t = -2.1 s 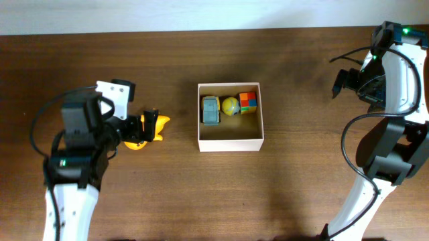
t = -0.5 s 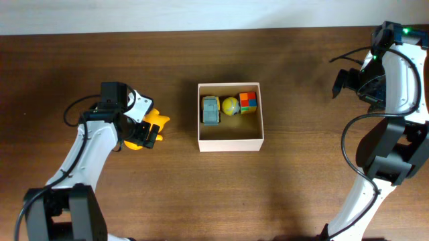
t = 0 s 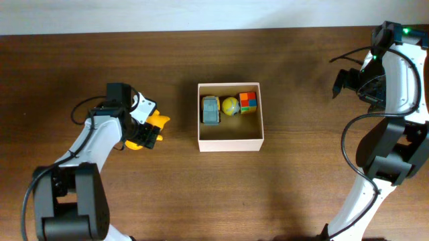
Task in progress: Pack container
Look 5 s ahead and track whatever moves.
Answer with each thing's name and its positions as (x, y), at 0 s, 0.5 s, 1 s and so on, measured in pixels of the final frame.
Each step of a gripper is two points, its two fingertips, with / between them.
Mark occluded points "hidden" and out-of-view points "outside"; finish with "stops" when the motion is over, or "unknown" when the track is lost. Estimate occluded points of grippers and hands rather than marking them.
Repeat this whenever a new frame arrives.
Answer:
yellow toy animal: (147, 129) (146, 129) (145, 107) (172, 86) (223, 112) (221, 124) (222, 123) (225, 128) stops
robot's left gripper: (132, 130)/(155, 139) (143, 134)/(143, 134) (141, 113)/(142, 113) (172, 89)/(174, 90) (217, 110)/(218, 112) (217, 122)/(218, 124) (219, 120)/(219, 122) (216, 118)/(222, 133) (208, 106)/(216, 122) (124, 76)/(147, 76) (110, 96)/(137, 97)

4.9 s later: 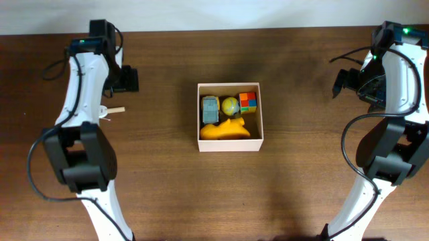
white rattle drum with wooden handle: (106, 112) (106, 112) (106, 112) (106, 112) (106, 112) (107, 110) (110, 106) (113, 106) (118, 103) (148, 78) (190, 67)
robot's left gripper: (108, 93)/(135, 91) (117, 102)/(139, 105) (128, 109)/(152, 104) (118, 122)/(135, 102) (117, 121)/(127, 98) (119, 115)/(122, 108) (121, 115)/(124, 113) (122, 121)/(124, 120) (124, 119)/(127, 118) (153, 87)/(155, 86) (190, 80)/(191, 80)

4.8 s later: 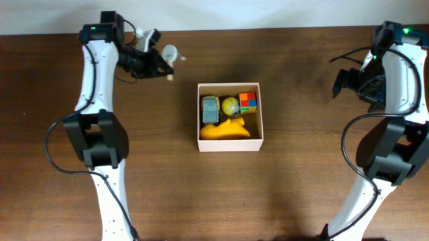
white rattle drum with wooden handle: (170, 60) (220, 79) (247, 110) (248, 112) (247, 113) stops
robot's left gripper: (173, 74)/(174, 73) (217, 94)/(218, 94) (238, 118)/(240, 120) (239, 118)/(240, 120) (235, 118)/(238, 121) (235, 117)/(246, 128) (212, 79)/(234, 93) (157, 39)/(191, 46) (136, 30)/(173, 38) (42, 8)/(103, 16) (85, 72)/(131, 77)

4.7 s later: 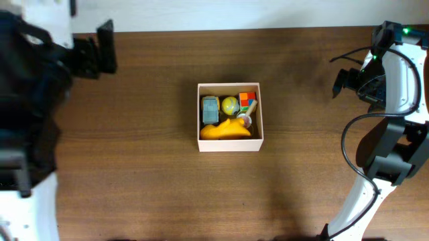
robot's left gripper: (59, 18)/(114, 25) (99, 104)/(140, 108) (109, 141)/(147, 144) (112, 151)/(149, 155) stops
robot's right gripper: (334, 97)/(365, 110) (334, 97)/(365, 110) (334, 97)/(365, 110) (334, 97)/(365, 110) (334, 97)/(365, 110) (333, 97)/(364, 109) (322, 74)/(364, 82) (327, 76)/(378, 70) (308, 127)/(351, 117) (293, 146)/(330, 136) (289, 155)/(323, 147)

